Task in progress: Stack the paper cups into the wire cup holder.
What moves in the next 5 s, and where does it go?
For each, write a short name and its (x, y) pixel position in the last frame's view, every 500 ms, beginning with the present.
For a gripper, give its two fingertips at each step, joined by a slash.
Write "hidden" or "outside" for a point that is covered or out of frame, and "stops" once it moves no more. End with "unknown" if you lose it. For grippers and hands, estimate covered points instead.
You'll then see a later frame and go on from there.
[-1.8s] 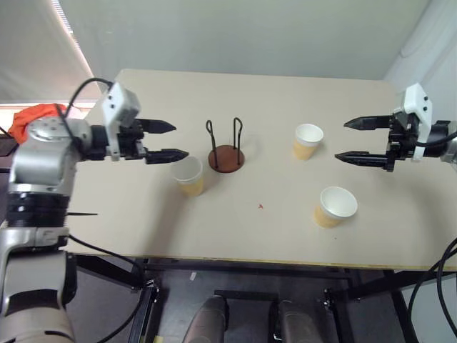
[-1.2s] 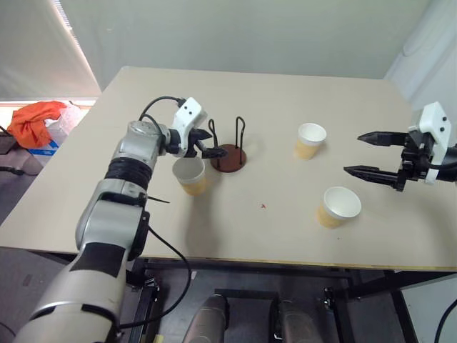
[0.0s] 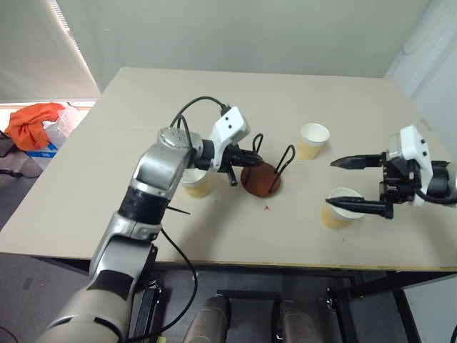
wire cup holder with wooden base: (265, 170) (268, 182) (268, 192) (268, 202) (268, 202) (266, 203) (262, 204) (258, 202) stops
yellow and white paper cup: (343, 209) (343, 209) (343, 210) (343, 212) (342, 212) (321, 195) (286, 164) (275, 171) (262, 193) stops
yellow and white paper cup: (312, 143) (312, 143) (312, 143) (312, 143) (312, 143) (309, 143) (304, 142) (300, 141) stops
yellow and white paper cup: (194, 178) (193, 179) (191, 180) (190, 182) (190, 182) (187, 182) (182, 183) stops
left gripper: (261, 159)/(263, 161) (254, 163)/(256, 175) (239, 163)/(243, 186) (224, 163)/(230, 197) (208, 153)/(211, 194) (195, 146)/(201, 187) (182, 138)/(192, 178) (177, 134)/(190, 172) (175, 116)/(195, 150) (189, 109)/(211, 141) (180, 111)/(203, 144)
right gripper: (330, 164)/(325, 200) (330, 174)/(328, 210) (336, 183)/(335, 219) (341, 193)/(342, 229) (341, 213)/(337, 227) (323, 200)/(319, 209) (292, 171)/(291, 181) (282, 164)/(284, 181) (273, 139)/(287, 173) (300, 139)/(300, 159) (297, 145)/(296, 150)

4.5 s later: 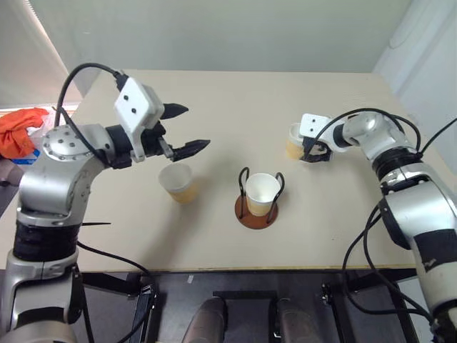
yellow and white paper cup: (300, 141) (301, 141) (271, 130) (265, 159) (258, 177) (256, 189) (256, 189) (257, 189) (263, 189) (264, 190) (268, 190)
yellow and white paper cup: (181, 183) (181, 183) (175, 183) (175, 183) (175, 183) (175, 183) (174, 182) (175, 177) (194, 156) (255, 145) (264, 164)
left gripper: (189, 109)/(211, 141) (180, 111)/(203, 144) (165, 129)/(177, 169) (165, 154)/(173, 193) (167, 157)/(175, 196) (164, 163)/(168, 201) (167, 177)/(168, 205) (174, 180)/(176, 193) (190, 161)/(195, 169) (248, 148)/(250, 163) (262, 156)/(253, 174)
right gripper: (300, 139)/(300, 159) (297, 145)/(296, 150) (284, 134)/(278, 146) (275, 157)/(277, 177) (264, 169)/(277, 194) (251, 144)/(265, 185) (250, 115)/(250, 157) (278, 117)/(274, 159) (337, 139)/(333, 182) (358, 139)/(345, 181) (364, 143)/(348, 185)

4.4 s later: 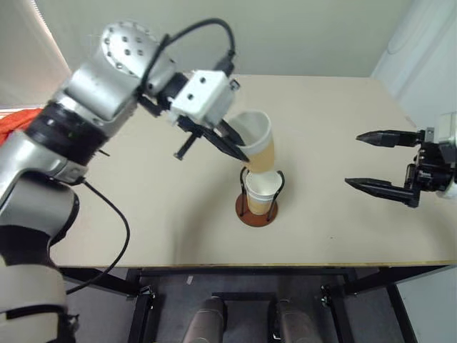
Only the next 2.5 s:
yellow and white paper cup: (253, 141) (262, 160) (271, 179) (269, 186) (265, 184) (264, 184)
left gripper: (245, 146)/(250, 161) (259, 155)/(252, 172) (273, 164)/(255, 183) (271, 148)/(244, 179) (166, 169)/(166, 195) (116, 177)/(129, 200)
right gripper: (356, 138)/(345, 180) (363, 142)/(348, 184) (369, 147)/(351, 188) (358, 144)/(342, 184) (342, 138)/(331, 169) (333, 137)/(324, 164)

